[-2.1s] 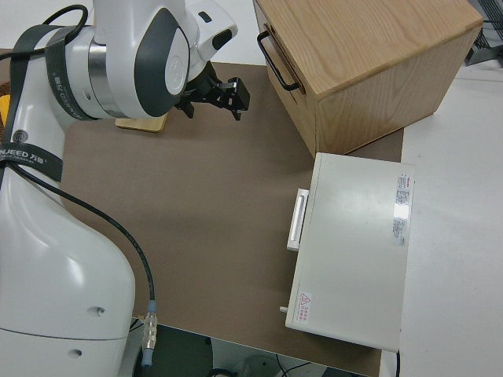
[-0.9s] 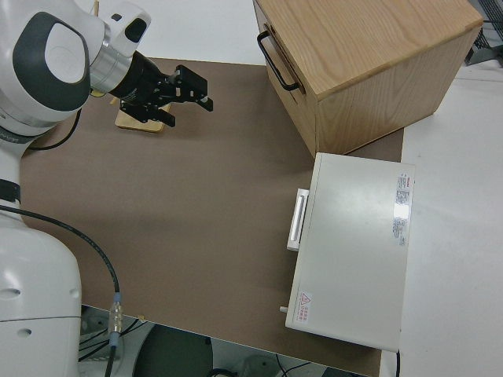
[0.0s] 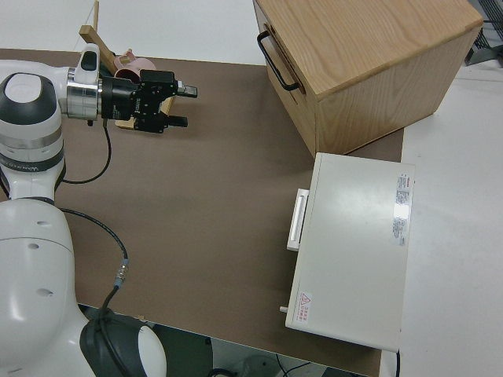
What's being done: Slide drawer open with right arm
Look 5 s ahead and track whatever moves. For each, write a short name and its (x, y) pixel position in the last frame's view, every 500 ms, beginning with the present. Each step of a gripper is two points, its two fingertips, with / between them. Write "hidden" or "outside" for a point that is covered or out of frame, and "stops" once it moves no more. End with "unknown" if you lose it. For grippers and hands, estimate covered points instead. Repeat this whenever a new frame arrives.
wooden drawer with black handle: (338, 46) (338, 46) (338, 46) (338, 46) (338, 46) (338, 46) (327, 51) (312, 58) (296, 66) (277, 74) (258, 83)
small green tissue pack: hidden hidden hidden hidden hidden hidden hidden hidden (278, 86) (264, 93) (245, 103)
robot's right gripper: (197, 94)/(188, 122) (195, 84)/(198, 113) (210, 71)/(216, 100) (236, 56)/(240, 86) (267, 46)/(268, 75) (277, 46)/(276, 71) (282, 56)/(282, 63) (267, 65)/(267, 70) (238, 80)/(238, 85) (215, 92)/(215, 97) (196, 102)/(196, 107)

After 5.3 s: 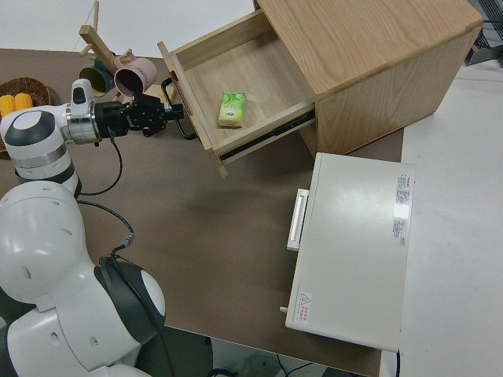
wooden drawer with black handle: (245, 89) (238, 92) (233, 94) stops
small green tissue pack: (232, 109) (224, 113) (220, 115) stops
robot's right gripper: (183, 109)/(184, 113) (171, 116)/(172, 121) (171, 116)/(171, 120) (157, 111)/(162, 128) (145, 109)/(153, 130) (124, 124)/(131, 144) (123, 138)/(121, 155) (126, 136)/(106, 143) (173, 135)/(134, 133) (215, 141)/(171, 132) (239, 138)/(195, 126)

